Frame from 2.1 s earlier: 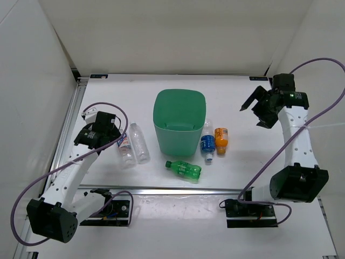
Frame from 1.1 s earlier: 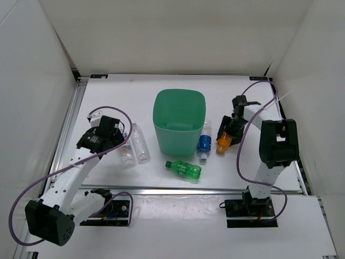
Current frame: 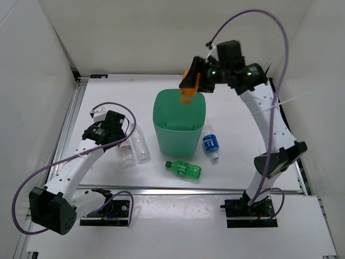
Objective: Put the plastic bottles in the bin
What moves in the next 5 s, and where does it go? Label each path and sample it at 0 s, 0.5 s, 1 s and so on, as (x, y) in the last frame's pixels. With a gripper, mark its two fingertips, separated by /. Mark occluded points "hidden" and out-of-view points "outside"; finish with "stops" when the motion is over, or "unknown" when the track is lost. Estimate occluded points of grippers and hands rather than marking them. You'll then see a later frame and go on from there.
orange juice bottle: (189, 86) (182, 132) (181, 131) (176, 130) (175, 130) (181, 129) (187, 128) (182, 126) stops
blue-label water bottle: (210, 140) (208, 140) (209, 140) (212, 141) (223, 113) (211, 99) (175, 124) (173, 126) stops
clear bottle with white and orange label: (125, 148) (125, 148) (125, 148) (125, 148) (125, 148) (125, 148) (125, 148) (125, 148) (122, 138) (132, 93) (166, 83)
robot's left gripper: (98, 146)/(117, 139) (102, 137)/(120, 128) (104, 142)/(121, 133) (101, 145)/(119, 137) (99, 145)/(117, 137) (101, 147)/(118, 138) (102, 138)/(120, 129) (112, 146)/(128, 138) (118, 149)/(126, 145) (114, 84)/(122, 76) (174, 76)/(185, 72)
robot's right gripper: (181, 86)/(192, 89) (232, 82)/(252, 92) (218, 133)/(233, 143) (203, 135)/(218, 142) (223, 127)/(233, 133) (201, 64)/(212, 68) (185, 80)/(205, 82) (209, 87)/(231, 89) (211, 90)/(233, 91) (213, 92)/(235, 94) (220, 94)/(240, 99)

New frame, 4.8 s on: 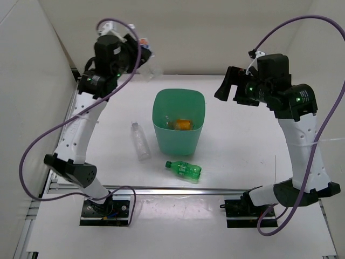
clear bottle with white and orange label: (147, 56) (190, 117) (180, 127) (179, 127) stops
clear unlabelled bottle: (140, 141) (141, 142) (141, 143) (140, 143) (135, 120) (147, 71) (181, 94) (192, 113) stops
robot's left gripper: (142, 59)/(151, 53) (170, 83)/(188, 79) (120, 115)/(136, 106) (128, 139)/(143, 131) (132, 136)/(141, 131) (129, 53)/(137, 45) (175, 89)/(192, 84) (117, 96)/(137, 88) (103, 121)/(122, 112) (96, 123)/(115, 114) (96, 127)/(115, 118)
robot's right gripper: (216, 94)/(237, 98) (222, 98)/(243, 103) (223, 108)/(243, 113) (222, 108)/(243, 113) (222, 108)/(243, 113) (220, 111)/(241, 115) (220, 116)/(240, 121) (210, 138)/(229, 134) (200, 175)/(214, 159) (188, 176)/(200, 160) (185, 179)/(195, 165)

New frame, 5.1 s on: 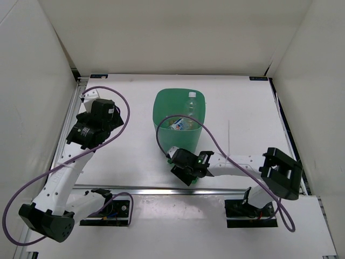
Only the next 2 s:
green soda bottle: (183, 170) (163, 143) (170, 109) (170, 110) (167, 117)
robot's left gripper: (96, 127)/(115, 119) (93, 134)/(112, 125) (95, 132)/(114, 124) (93, 132)/(112, 123) (89, 141)/(107, 131)
robot's right gripper: (186, 179)/(193, 168) (169, 164)/(177, 153) (171, 106)/(183, 99) (186, 94)/(205, 89) (207, 105)/(221, 112)

